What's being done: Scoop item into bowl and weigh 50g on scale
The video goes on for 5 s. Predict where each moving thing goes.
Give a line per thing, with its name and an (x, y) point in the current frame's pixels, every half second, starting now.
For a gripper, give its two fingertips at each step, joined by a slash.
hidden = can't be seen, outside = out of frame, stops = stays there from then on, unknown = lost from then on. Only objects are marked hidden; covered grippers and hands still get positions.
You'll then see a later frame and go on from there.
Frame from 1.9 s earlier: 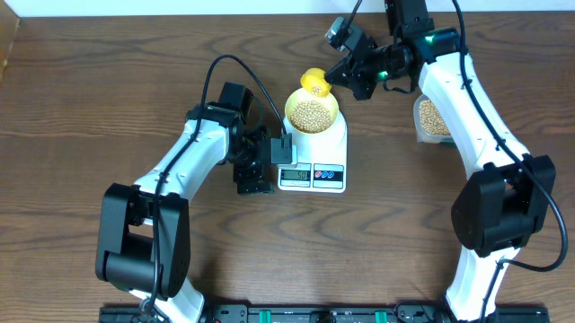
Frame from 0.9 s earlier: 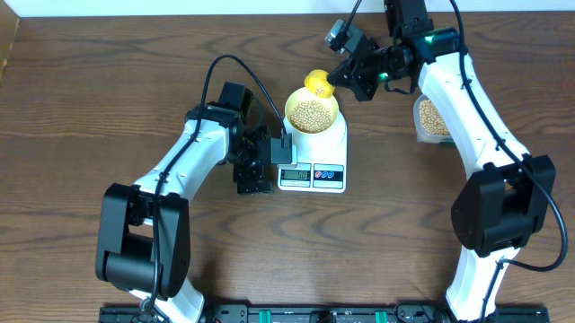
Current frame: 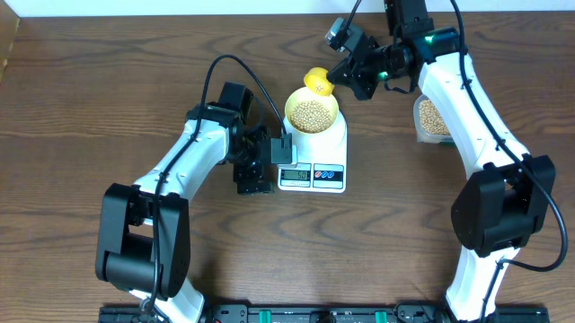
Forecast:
yellow measuring scoop: (327, 80) (325, 81) (322, 76) (332, 74) (393, 80) (454, 87) (451, 93) (444, 101) (442, 100) (447, 104) (450, 107)
robot's right gripper: (329, 78)/(329, 78) (327, 79)/(327, 79) (324, 79)/(324, 79) (329, 65)/(329, 65) (402, 53)/(402, 53) (453, 80)/(453, 80) (450, 87)/(450, 87) (436, 92)/(439, 93) (429, 64)/(460, 69) (410, 42)/(447, 47) (374, 63)/(412, 65)

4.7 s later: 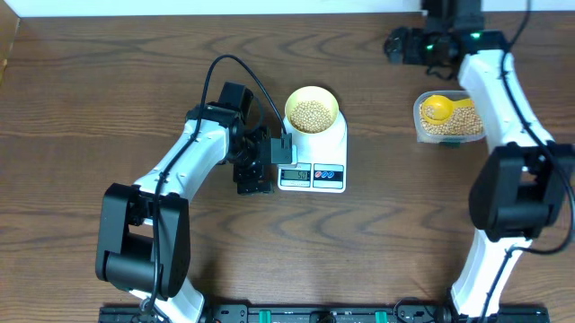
robot's right gripper: (385, 47)/(423, 51) (378, 67)/(416, 69) stops

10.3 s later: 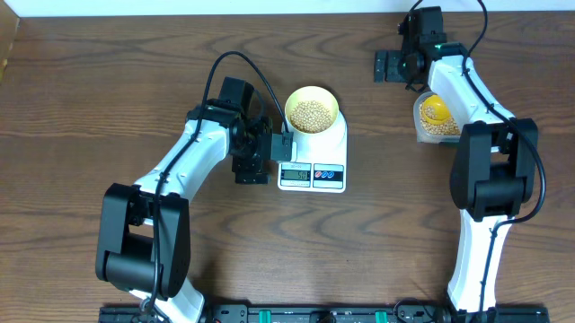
robot's right gripper: (376, 69)/(414, 71) (376, 69)/(414, 71) (376, 69)/(414, 71) (376, 69)/(414, 71) (376, 69)/(414, 71) (376, 69)/(414, 71) (376, 70)/(414, 72) (379, 83)/(417, 85) (387, 55)/(430, 56) (405, 43)/(456, 38) (419, 110)/(470, 105)

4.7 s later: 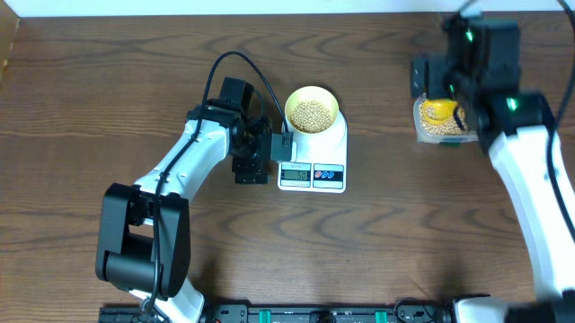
robot's right gripper: (414, 68)/(466, 62) (417, 130)/(466, 129) (418, 161)/(465, 162) (421, 181)/(468, 179) (410, 185)/(458, 177) (416, 184)/(465, 176) (423, 182)/(474, 177) stops

